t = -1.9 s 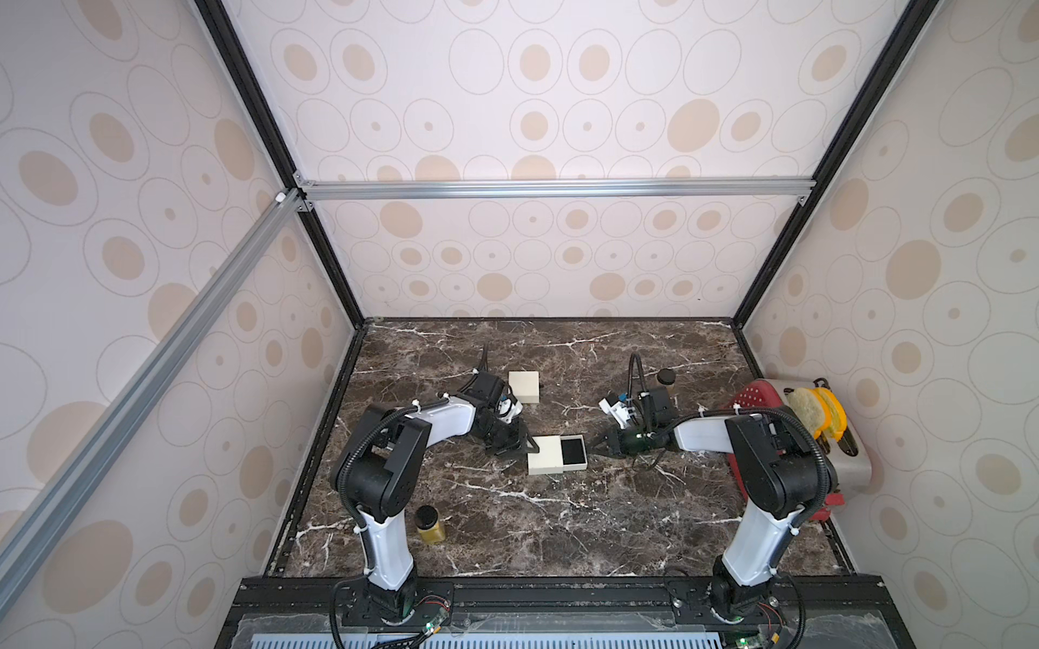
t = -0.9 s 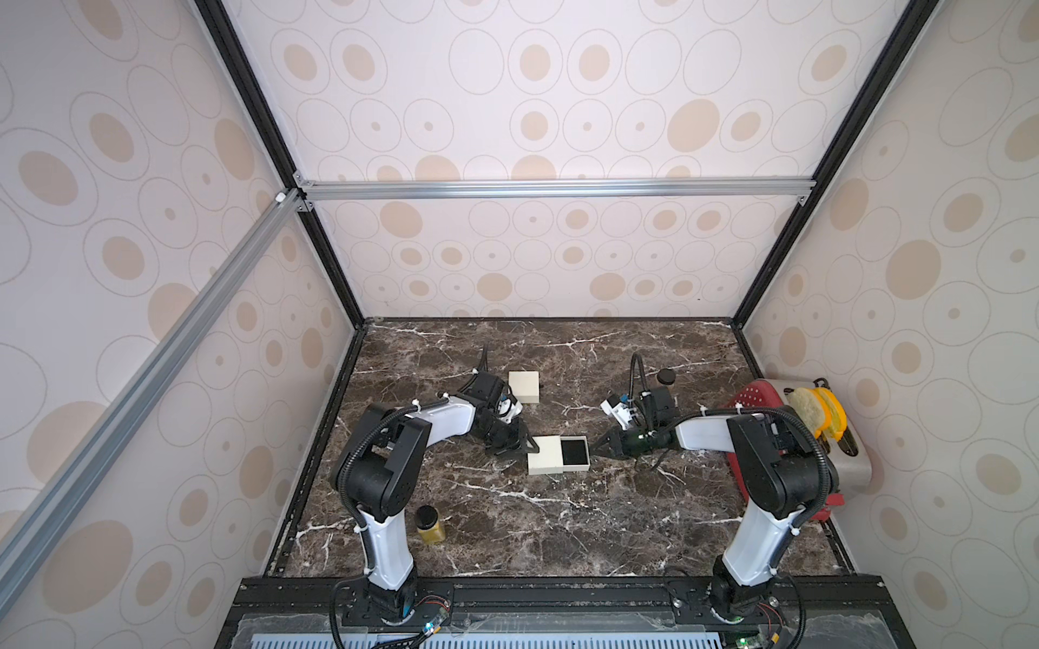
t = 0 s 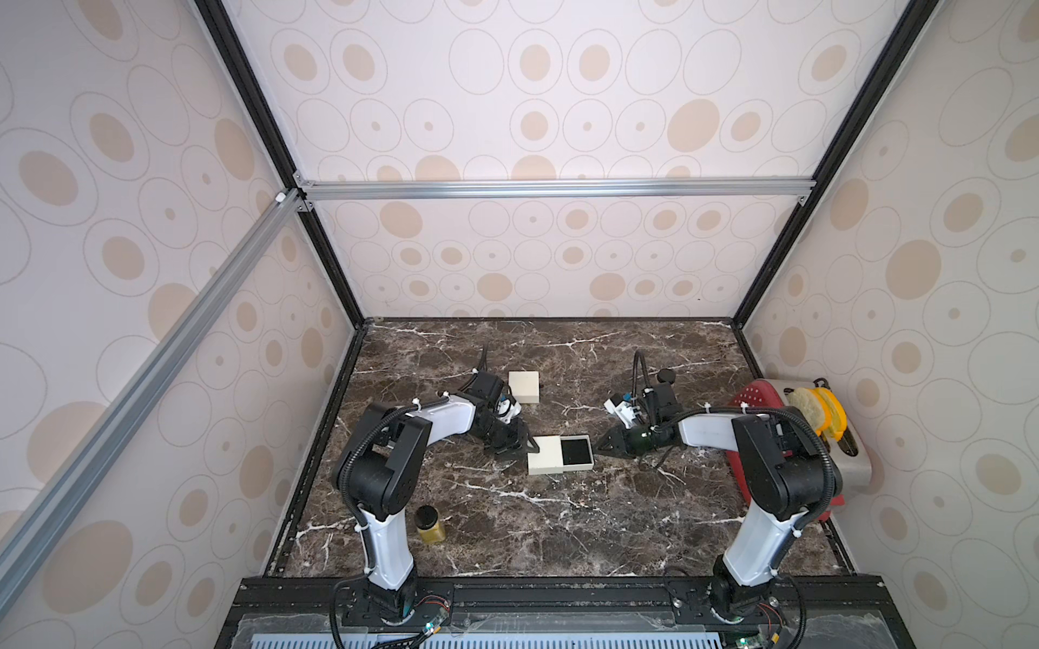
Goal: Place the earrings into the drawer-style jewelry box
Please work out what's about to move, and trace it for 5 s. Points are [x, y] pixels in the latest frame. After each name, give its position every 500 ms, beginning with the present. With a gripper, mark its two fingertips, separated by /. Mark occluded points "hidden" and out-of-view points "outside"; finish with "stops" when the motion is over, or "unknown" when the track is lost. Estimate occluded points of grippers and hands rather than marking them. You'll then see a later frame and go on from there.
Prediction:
left gripper: [537, 453]/[539, 449] [551, 462]/[554, 458] [575, 479]/[578, 475] [581, 479]/[585, 475] [589, 474]/[592, 471] [600, 469]/[603, 466] [589, 470]/[593, 467] [585, 480]/[597, 466] [586, 477]/[599, 464] stops
right gripper: [594, 451]/[594, 448] [596, 460]/[595, 451] [599, 475]/[596, 464] [606, 481]/[603, 469] [607, 483]/[604, 472] [615, 487]/[612, 475] [620, 484]/[617, 472] [628, 479]/[626, 468] stops

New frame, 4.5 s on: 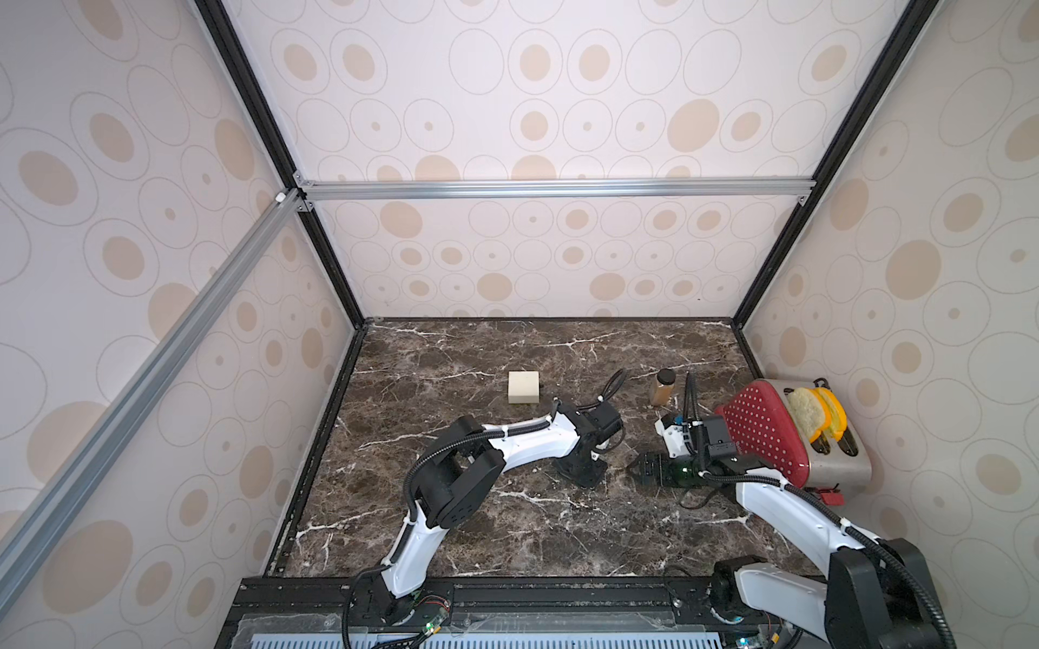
left gripper: [588, 472]/[596, 464] [588, 471]/[595, 465] [589, 469]/[594, 465] [584, 453]/[588, 449] [573, 423]/[575, 420] [581, 407]/[581, 404] stops
right gripper: [628, 475]/[627, 464] [628, 476]/[627, 465] [628, 477]/[627, 465] [625, 462]/[622, 451] [599, 425]/[612, 412] [589, 411]/[591, 401] [581, 412]/[584, 400] [576, 412]/[580, 400] stops

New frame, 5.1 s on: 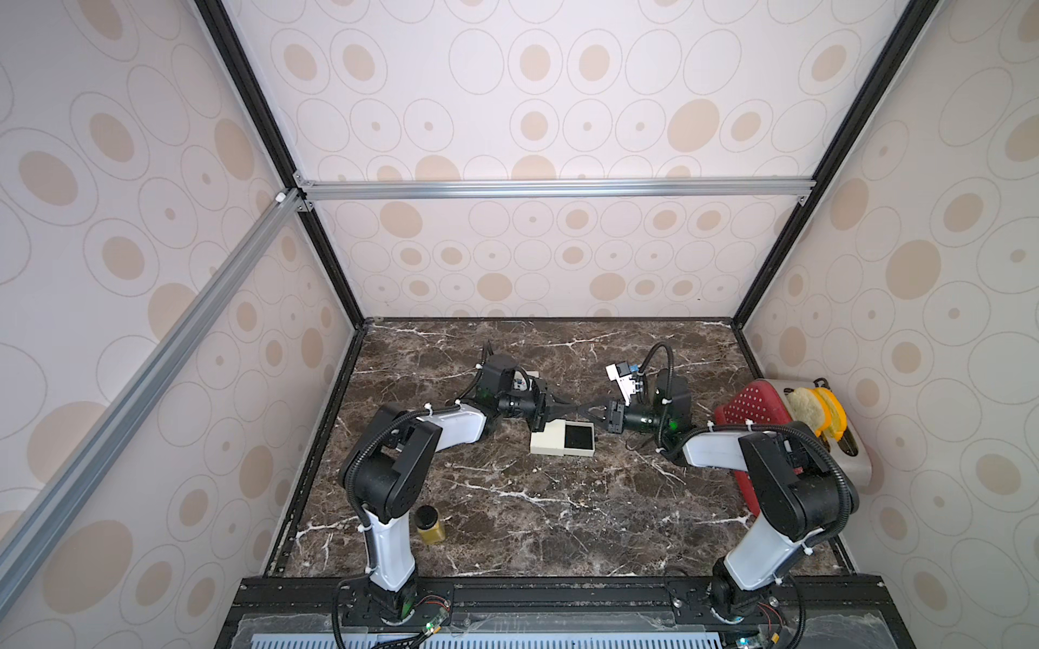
left gripper: [576, 410]/[576, 404] [565, 420]/[573, 406] [541, 425]/[561, 396] [519, 432]/[548, 401] [499, 440]/[532, 414] stops
right gripper: [575, 409]/[576, 406] [575, 412]/[576, 409] [580, 424]/[581, 420] [581, 431]/[582, 428] [577, 436]/[580, 434] [575, 436]/[578, 435] [573, 436]/[576, 435] stops

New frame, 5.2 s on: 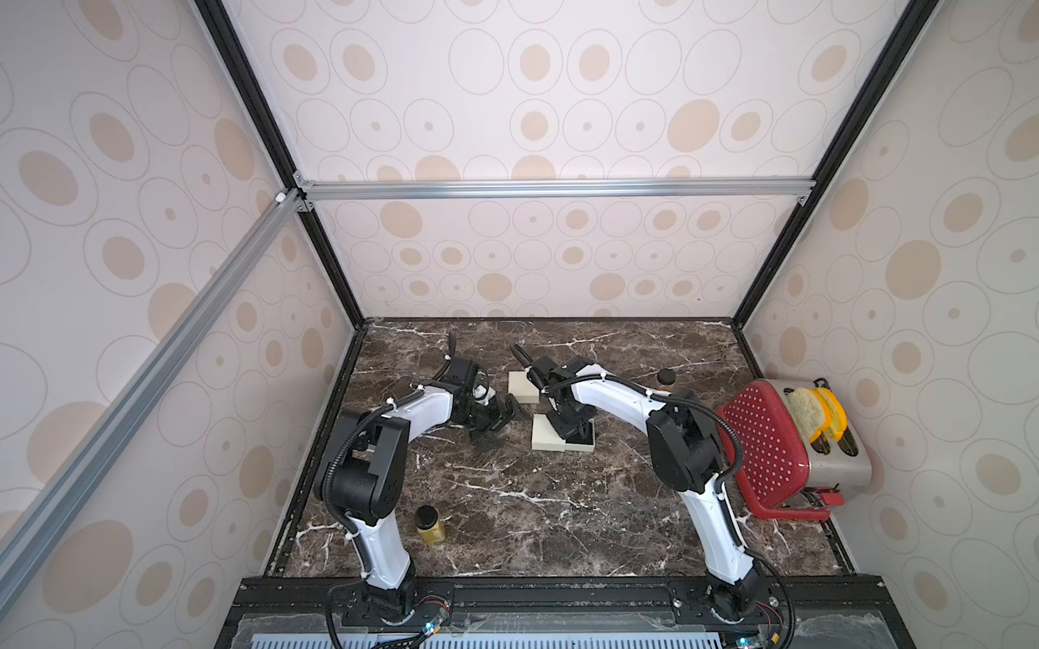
left gripper: [495, 441]/[529, 417] [495, 441]/[529, 417] [495, 441]/[529, 417] [496, 442]/[530, 418] [501, 449]/[536, 425] [502, 451]/[537, 427] [502, 451]/[537, 427] [502, 451]/[537, 427] [504, 450]/[538, 426] [510, 442]/[545, 417] [520, 434]/[556, 410]

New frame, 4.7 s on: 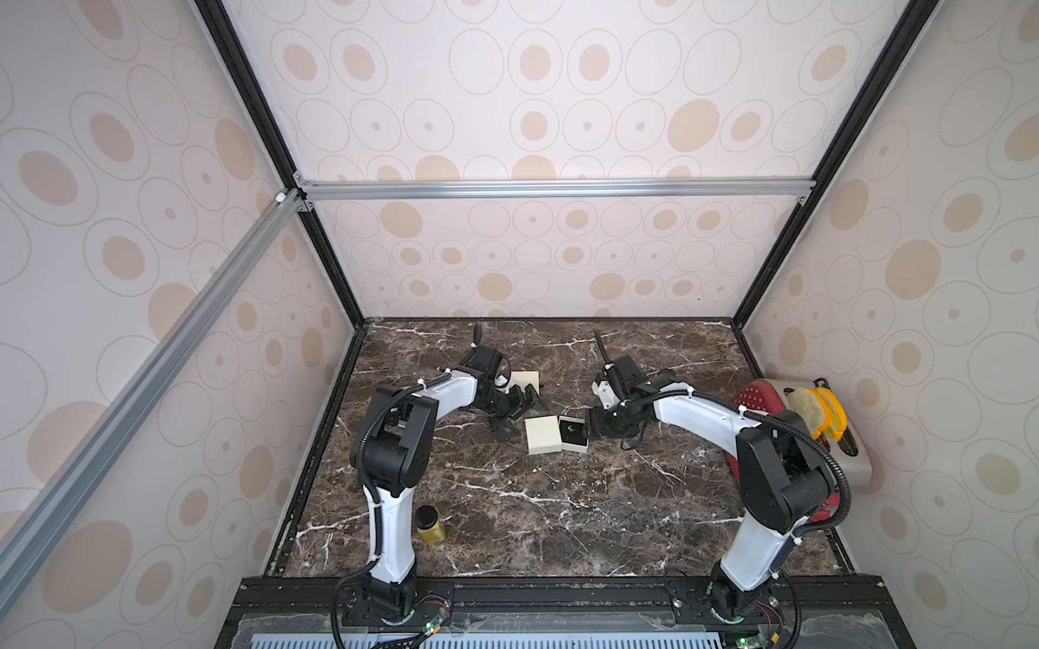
left gripper: [513, 436]/[549, 412] [524, 432]/[560, 409] [528, 428]/[563, 407] [528, 428]/[563, 407] [528, 430]/[563, 409] [531, 433]/[567, 412] [543, 444]/[576, 423] [570, 470]/[596, 452] [588, 484]/[606, 469] [593, 479]/[604, 471] [597, 475]/[602, 472]
right gripper: [588, 438]/[588, 422] [573, 435]/[578, 422] [575, 433]/[580, 420] [589, 433]/[591, 420] [589, 433]/[591, 422] [589, 435]/[591, 423] [598, 442]/[599, 430] [624, 461]/[625, 447] [639, 472]/[639, 457] stops

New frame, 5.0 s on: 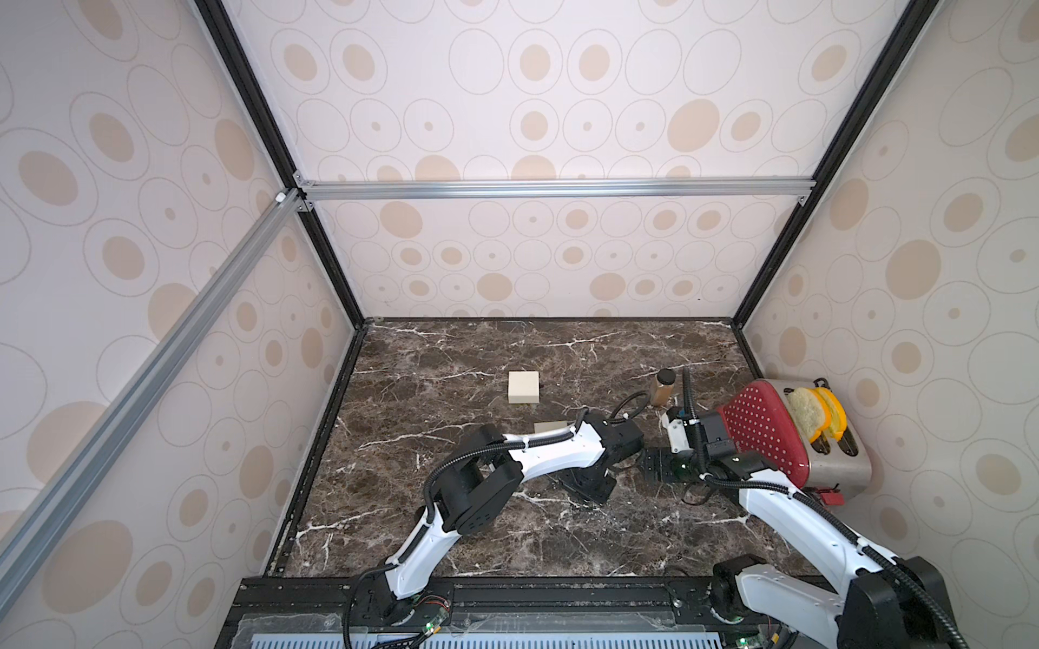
tiny silver earring: hidden [581, 432] [577, 424] [576, 417] [576, 414] [576, 412] [576, 411] [578, 410] [583, 418] [586, 430] hidden
left gripper: [597, 475]/[602, 472] [585, 445]/[588, 442] [576, 425]/[578, 422] [574, 419]/[576, 416] [576, 416]/[578, 413] [576, 414]/[578, 411] [575, 414]/[578, 409] [565, 420]/[578, 402] [545, 429]/[574, 400] [519, 439]/[552, 416] [510, 445]/[545, 422]
right gripper: [638, 471]/[638, 456] [601, 458]/[611, 435] [580, 439]/[595, 420] [574, 428]/[588, 414] [572, 423]/[583, 411] [574, 415]/[577, 410] [575, 412]/[576, 409] [578, 412]/[578, 409] [583, 420]/[584, 417] [585, 433]/[587, 430] [581, 441]/[584, 440]

